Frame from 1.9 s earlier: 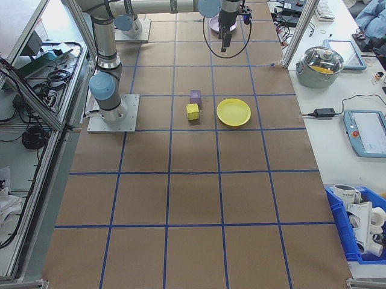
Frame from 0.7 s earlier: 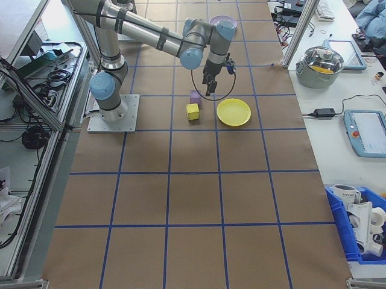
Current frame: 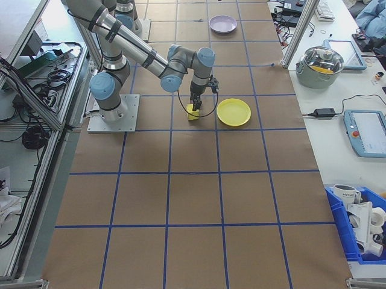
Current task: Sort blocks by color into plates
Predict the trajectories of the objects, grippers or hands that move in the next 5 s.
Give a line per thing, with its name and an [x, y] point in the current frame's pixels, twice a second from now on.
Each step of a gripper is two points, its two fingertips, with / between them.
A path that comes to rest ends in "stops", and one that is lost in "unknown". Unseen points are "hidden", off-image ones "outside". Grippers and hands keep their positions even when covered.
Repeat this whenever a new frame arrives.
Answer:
yellow block: [192, 111] [192, 111] [192, 111] [195, 111] [205, 111] [224, 111] [239, 112] stops
robot's right gripper: [192, 100]/[194, 110] [192, 101]/[195, 113] [190, 103]/[194, 116] [192, 108]/[194, 114] [205, 106]/[207, 112] [234, 108]/[236, 114] [239, 105]/[240, 112] [237, 105]/[238, 113] [231, 86]/[232, 100] [207, 79]/[207, 92] [198, 86]/[199, 99]

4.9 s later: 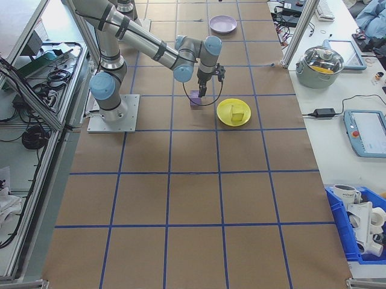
purple block: [195, 98] [196, 98] [196, 98] [204, 84] [203, 71] [202, 58] stops
robot's left gripper: outside/[222, 3] outside/[222, 3] outside/[222, 3] outside/[223, 3] outside/[223, 3] outside/[222, 3] outside/[222, 3] outside/[222, 3] outside/[221, 8] [211, 16]/[211, 24] [204, 29]/[202, 37]
robot's right gripper: [200, 84]/[200, 97] [196, 91]/[195, 103] [199, 95]/[198, 102] [206, 80]/[206, 86] [205, 58]/[205, 64] [205, 50]/[204, 56] [204, 49]/[204, 55] [206, 46]/[206, 56] [219, 46]/[221, 58] [225, 63]/[229, 74] [224, 72]/[228, 82]

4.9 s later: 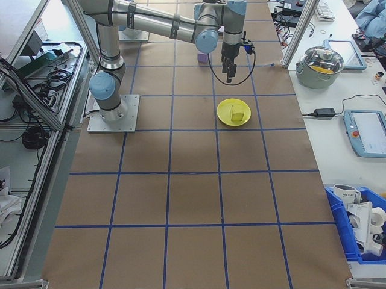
purple block: [203, 55] [203, 55] [203, 55] [203, 55] [204, 55] [206, 50] [209, 45] [213, 39] [218, 32] [224, 25] [223, 24]
robot's left gripper: [206, 26]/[204, 34] [201, 36]/[199, 44] [202, 45]/[199, 53] [202, 48]/[200, 56] [202, 52]/[200, 59] [202, 54]/[201, 58] [204, 48]/[203, 52] [220, 25]/[219, 28] [223, 10]/[223, 13] [224, 10]/[224, 14] [226, 6]/[226, 13]
robot's right gripper: [225, 73]/[229, 82] [222, 59]/[225, 71] [217, 66]/[221, 79] [219, 61]/[223, 74] [217, 41]/[222, 52] [209, 38]/[213, 50] stops

